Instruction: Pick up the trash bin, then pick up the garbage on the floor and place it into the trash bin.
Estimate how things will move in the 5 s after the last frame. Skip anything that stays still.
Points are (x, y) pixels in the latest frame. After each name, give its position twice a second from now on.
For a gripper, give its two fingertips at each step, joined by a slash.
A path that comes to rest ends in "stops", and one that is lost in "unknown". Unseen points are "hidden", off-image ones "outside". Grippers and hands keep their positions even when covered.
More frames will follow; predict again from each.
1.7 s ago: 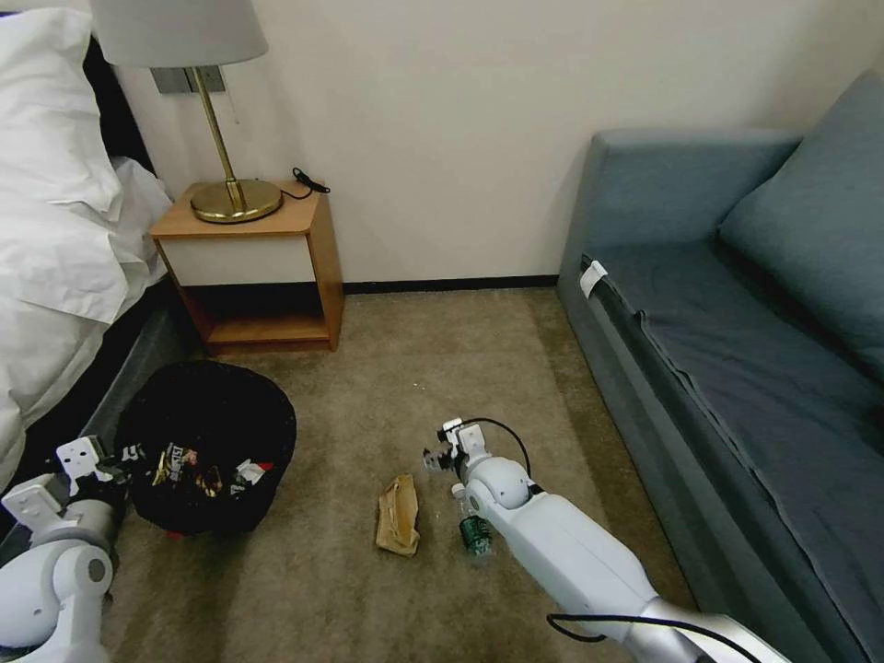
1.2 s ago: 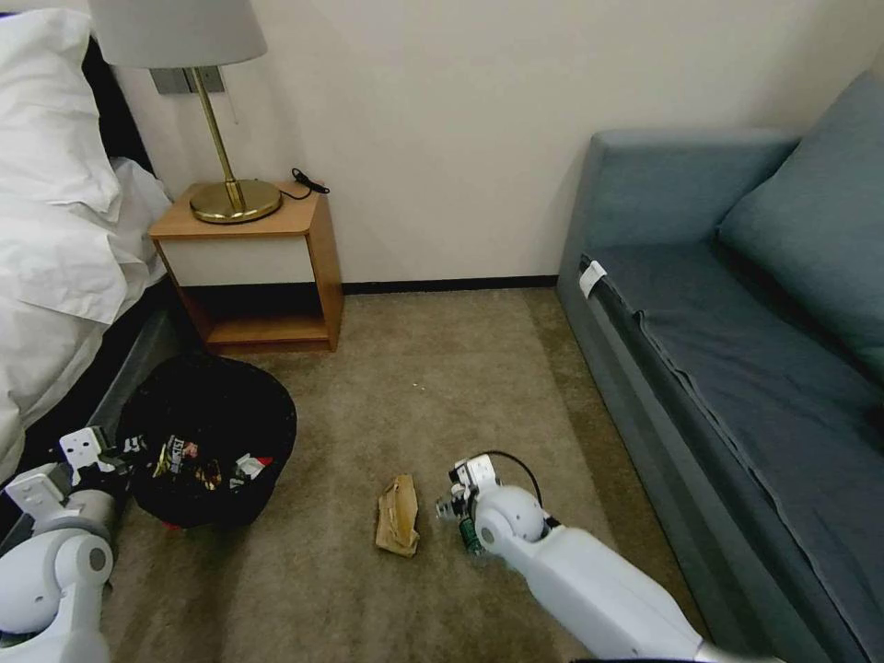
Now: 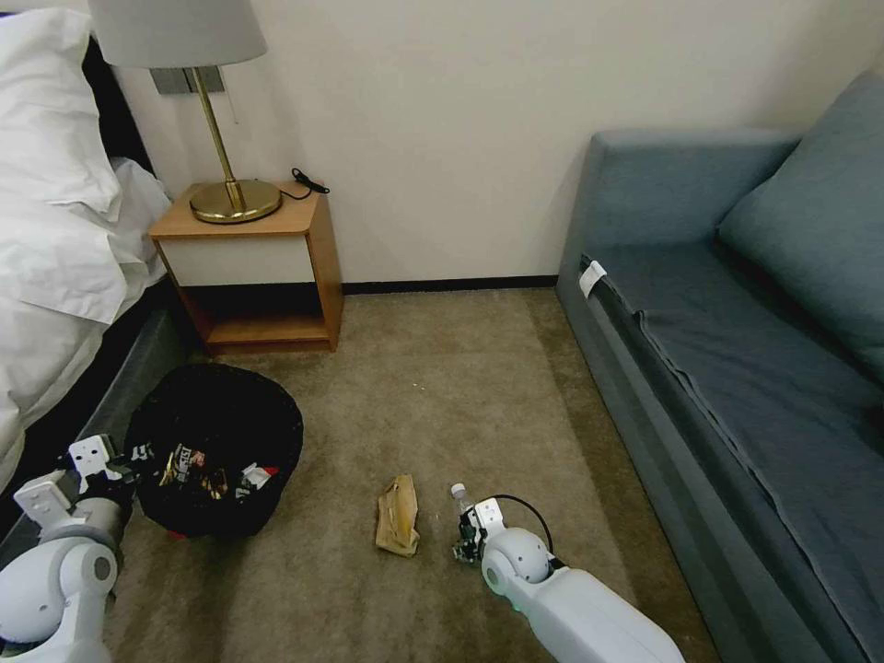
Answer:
trash bin with black liner: (214, 450) (214, 451) (213, 452) (220, 454) (235, 454) (239, 454) (238, 453) (236, 452) (217, 449) (198, 446) (195, 445)
plastic bottle with green label: (472, 526) (473, 487) (473, 448) (451, 397) (365, 359) (275, 382) (259, 423) (252, 451) (225, 469) (205, 466) (203, 467)
robot's left gripper: (144, 439)/(147, 438) (141, 441)/(144, 440) (140, 441)/(143, 439) (146, 442)/(149, 441) (173, 443)/(175, 442) (170, 443)/(173, 442) (178, 441)/(180, 440) (179, 441)/(182, 440) (141, 439)/(144, 438) (120, 434)/(123, 433) (118, 435)/(120, 434)
robot's right gripper: (495, 532)/(462, 546) (486, 542)/(473, 547) (478, 500)/(469, 503) (482, 399)/(472, 402) (352, 369)/(341, 374) (284, 407)/(273, 413) (280, 436)/(263, 447) (294, 423)/(246, 452) (351, 394)/(302, 418) (405, 434)/(361, 454) (413, 473)/(370, 495)

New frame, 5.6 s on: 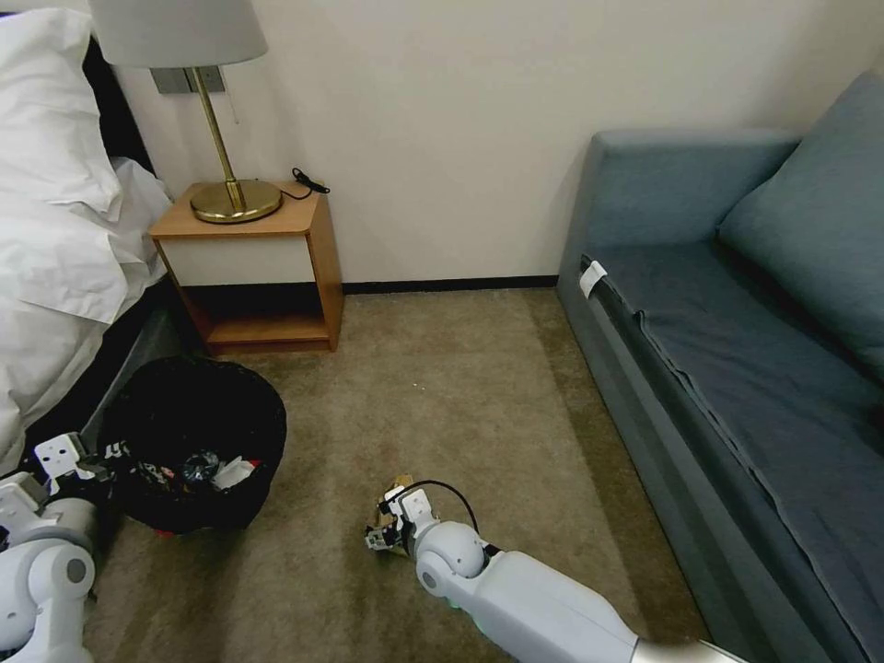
trash bin with black liner: (192, 445) (197, 447) (203, 449) (206, 450) (208, 449) (207, 450) (205, 451) (209, 449) (209, 449) (211, 450) (214, 454)
plastic bottle with green label: (200, 468) (205, 470) (210, 473) (214, 474) stops
crumpled brown paper bag: (398, 517) (398, 517) (398, 517) (397, 515) (396, 513) (392, 503) (394, 461) (381, 378) (285, 354) (231, 391) (235, 429)
robot's left gripper: (120, 437)/(123, 436) (129, 439)/(131, 438) (131, 441)/(133, 440) (135, 442)/(138, 441) (137, 442)/(140, 440) (138, 443)/(141, 442) (131, 443)/(134, 442) (137, 441)/(140, 440) (136, 440)/(139, 438) (141, 441)/(143, 440) (147, 442)/(150, 441)
robot's right gripper: (414, 504)/(371, 529) (420, 507)/(379, 533) (419, 505)/(380, 533) (423, 507)/(385, 536) (414, 520)/(388, 541) (402, 522)/(397, 527) (408, 479)/(407, 479) (398, 387)/(398, 387) (294, 367)/(294, 367) (245, 414)/(245, 414) (252, 414)/(226, 433)

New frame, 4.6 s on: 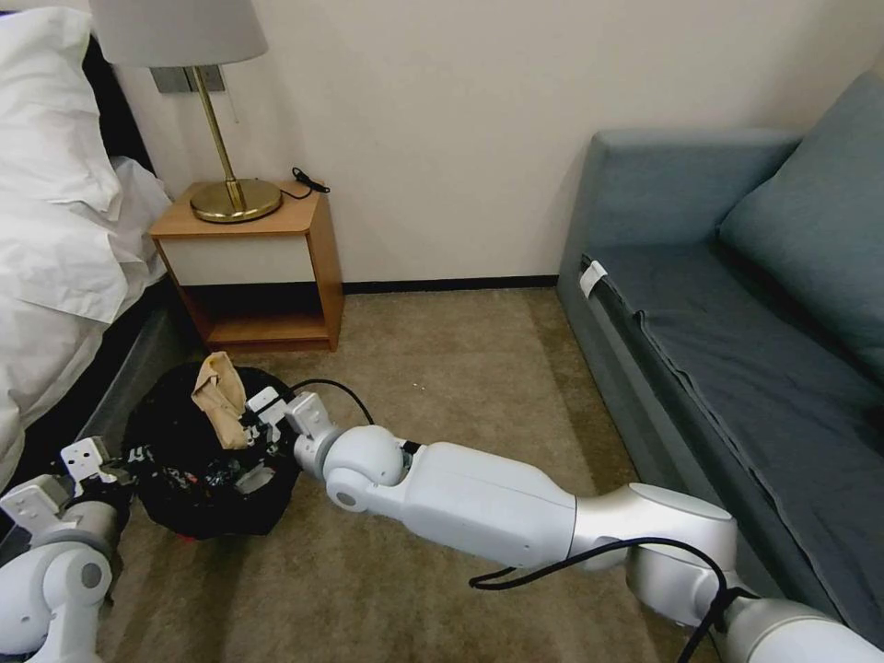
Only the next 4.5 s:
trash bin with black liner: (211, 450) (214, 455) (225, 456) (237, 459) (245, 464) (254, 469) stops
crumpled brown paper bag: (222, 401) (238, 436) (259, 449) (271, 452) (274, 461) (278, 469) stops
robot's left gripper: (146, 441)/(148, 439) (148, 445)/(151, 444) (154, 454)/(156, 452) (191, 448)/(193, 447) (201, 458)/(209, 452) (165, 470)/(200, 448) (122, 466)/(181, 440) (145, 422)/(211, 415) (189, 412)/(251, 410) (200, 414)/(260, 413)
robot's right gripper: (245, 420)/(243, 422) (255, 414)/(223, 437) (290, 358)/(235, 389) (354, 369)/(303, 394) (367, 377)/(317, 400) (364, 379)/(314, 401) (379, 367)/(329, 384) (435, 354)/(389, 356) (495, 365)/(453, 360) (496, 376)/(455, 372)

